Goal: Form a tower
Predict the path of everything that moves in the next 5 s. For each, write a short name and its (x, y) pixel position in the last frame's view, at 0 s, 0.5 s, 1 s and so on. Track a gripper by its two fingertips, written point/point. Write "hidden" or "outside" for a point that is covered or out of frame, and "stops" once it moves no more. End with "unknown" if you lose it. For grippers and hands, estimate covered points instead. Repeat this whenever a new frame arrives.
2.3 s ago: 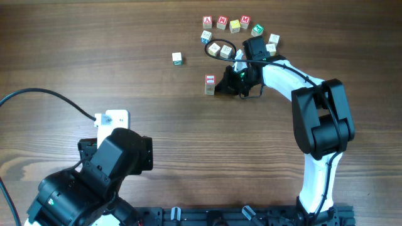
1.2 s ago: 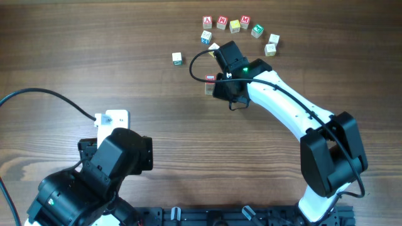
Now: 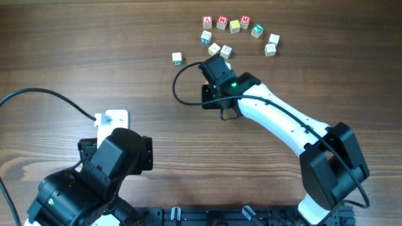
robot's right gripper: (213, 98)/(213, 98) (208, 94)/(208, 94) (207, 93)/(208, 93) (207, 93)/(207, 93) (206, 90)/(206, 90) (203, 93)/(203, 92) (229, 91)/(229, 91) (220, 84)/(220, 84) (218, 84)/(218, 84) (217, 85)/(217, 85) (219, 88)/(219, 88)

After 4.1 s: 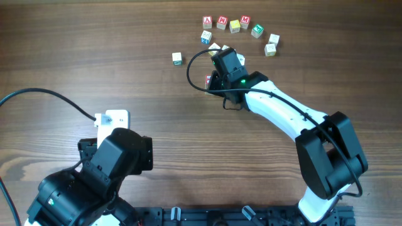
robot's right gripper: (217, 84)/(218, 84) (217, 85)/(217, 85) (220, 90)/(220, 90) (223, 83)/(223, 83) (224, 71)/(224, 71) (221, 73)/(221, 73) (219, 73)/(219, 73) (218, 74)/(218, 74) (217, 74)/(218, 74) (217, 73)/(217, 73) (219, 79)/(219, 79)

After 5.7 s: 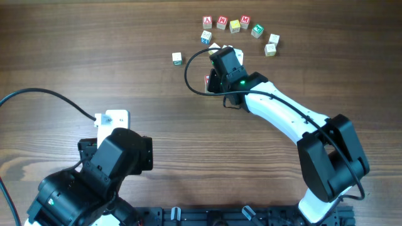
robot's right gripper: (218, 80)/(218, 80) (217, 79)/(218, 79) (217, 79)/(217, 79) (223, 83)/(223, 84) (201, 67)/(201, 67) (188, 85)/(188, 85) (196, 84)/(196, 84) (196, 86)/(196, 86) (200, 85)/(200, 84) stops

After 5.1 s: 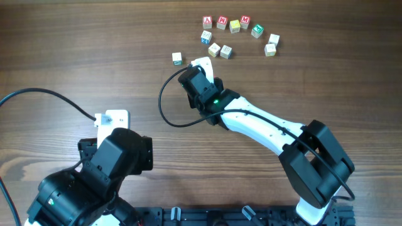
robot's right gripper: (203, 85)/(203, 85) (203, 84)/(203, 84) (203, 84)/(203, 84) (202, 85)/(202, 85) (193, 68)/(223, 63) (241, 88)/(282, 83) (281, 69)/(325, 73) (228, 65)/(264, 52) (235, 70)/(271, 61) (305, 69)/(351, 59) (212, 68)/(244, 53)

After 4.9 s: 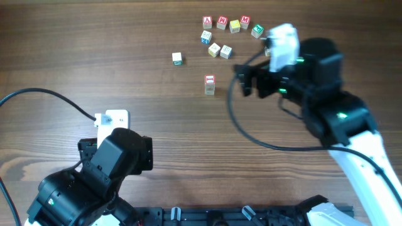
robot's right gripper: (232, 67)/(264, 53) (190, 53)/(197, 51) (176, 78)/(176, 78) (193, 79)/(193, 79) (195, 80)/(196, 80) (197, 81)/(198, 81) (199, 80)/(199, 80) (199, 80)/(200, 80) (200, 80)/(200, 80) (200, 80)/(200, 80) (196, 78)/(196, 78)

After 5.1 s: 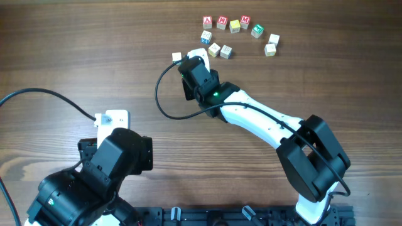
robot's right gripper: (195, 76)/(195, 76) (198, 75)/(199, 75) (199, 76)/(199, 76) (201, 75)/(201, 75) (201, 75)/(201, 75) (202, 75)/(202, 75) (203, 68)/(203, 67) (226, 73)/(226, 73) (223, 80)/(223, 80) (220, 81)/(220, 81) (219, 82)/(219, 82)

